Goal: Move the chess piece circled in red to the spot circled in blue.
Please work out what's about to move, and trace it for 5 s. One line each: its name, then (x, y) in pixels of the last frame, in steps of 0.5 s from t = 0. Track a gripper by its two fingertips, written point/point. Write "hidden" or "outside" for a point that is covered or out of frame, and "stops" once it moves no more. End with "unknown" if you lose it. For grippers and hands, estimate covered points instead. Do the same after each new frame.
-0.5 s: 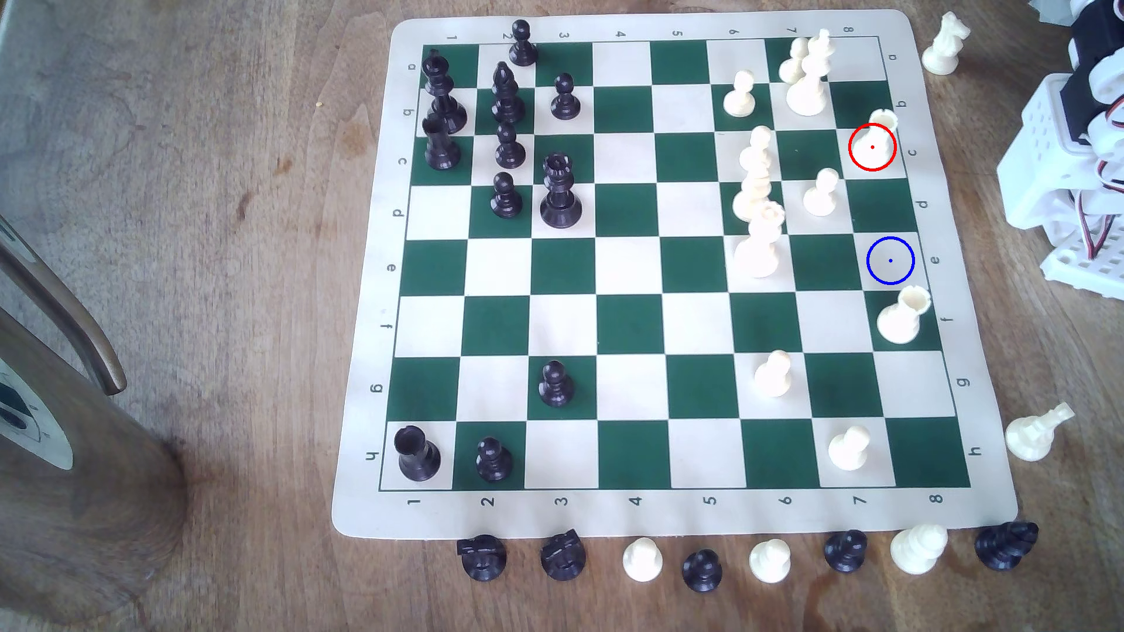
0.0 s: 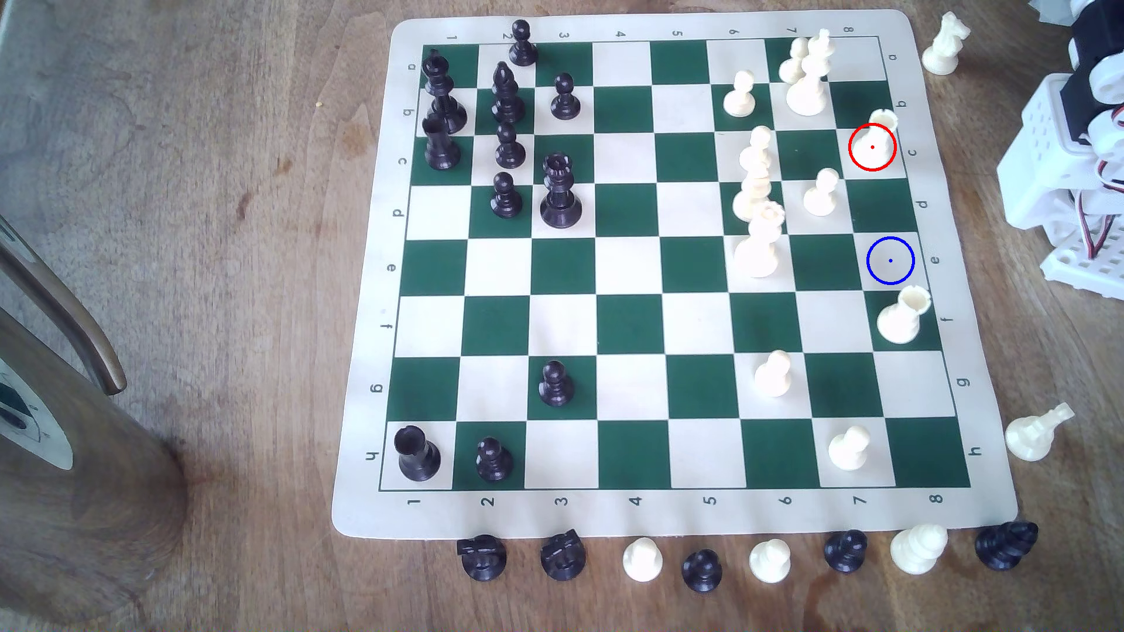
white rook: (876, 137) (876, 137) (876, 137) (876, 137) (876, 137) (876, 137) (876, 137) (876, 137) (876, 137) (876, 131) (883, 111)
gripper: outside outside outside outside (874, 62)/(882, 52) (884, 134)/(893, 120) (877, 132)/(887, 115) (879, 132)/(889, 116) (870, 138)/(880, 122) (862, 133)/(868, 124) (875, 118)/(880, 111)

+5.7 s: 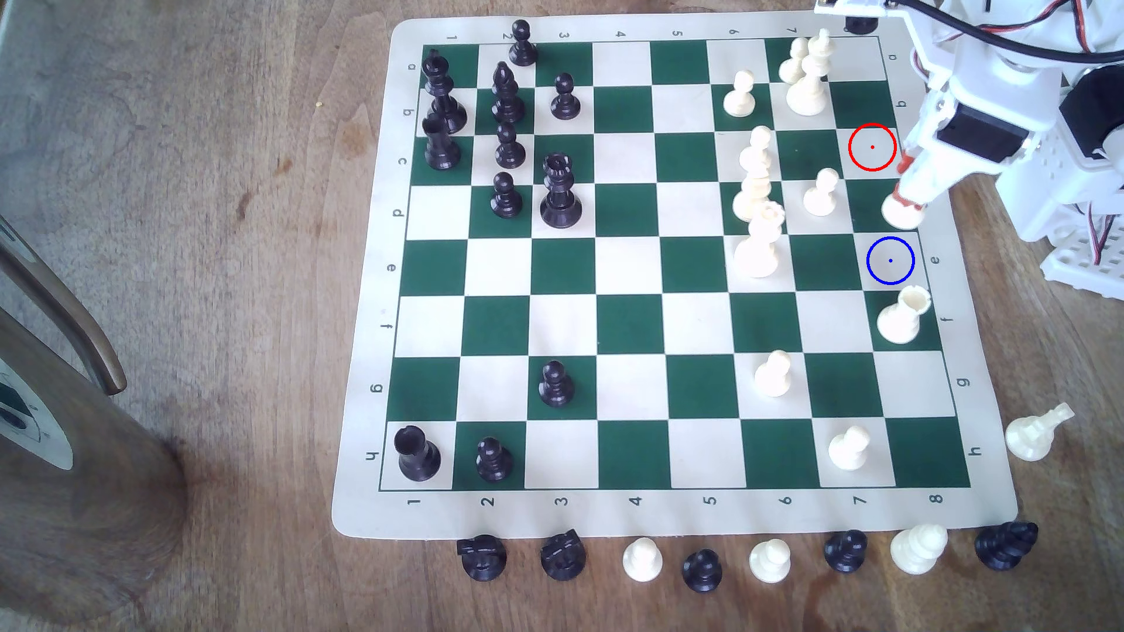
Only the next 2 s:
white rook: (910, 198) (904, 228) (899, 251) stops
gripper: (901, 204)/(901, 194) (897, 255)/(897, 245) (896, 268)/(895, 258) (890, 261)/(890, 251) (879, 256)/(877, 224)

